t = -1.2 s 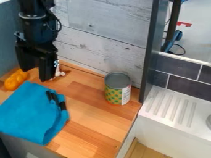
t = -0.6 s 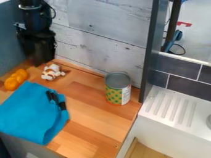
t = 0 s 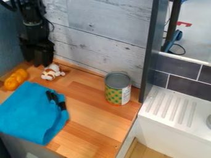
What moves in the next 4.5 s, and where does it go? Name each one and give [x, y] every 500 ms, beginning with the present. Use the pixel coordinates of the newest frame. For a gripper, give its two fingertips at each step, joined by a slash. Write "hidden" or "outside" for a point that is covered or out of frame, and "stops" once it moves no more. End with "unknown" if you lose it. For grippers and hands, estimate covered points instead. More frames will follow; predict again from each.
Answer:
white and brown plush dog: [53, 72] [52, 71] [49, 67] [46, 59] [66, 74] [88, 101] [95, 121] [99, 130] stops
black robot gripper: [29, 60]/[45, 66] [36, 72]/[52, 75] [35, 71]/[49, 74] [36, 68]/[46, 69] [54, 83]/[65, 86] [72, 107]/[85, 113] [77, 127]/[89, 135] [80, 134]/[94, 144] [66, 117]/[81, 125] [52, 100]/[69, 105]

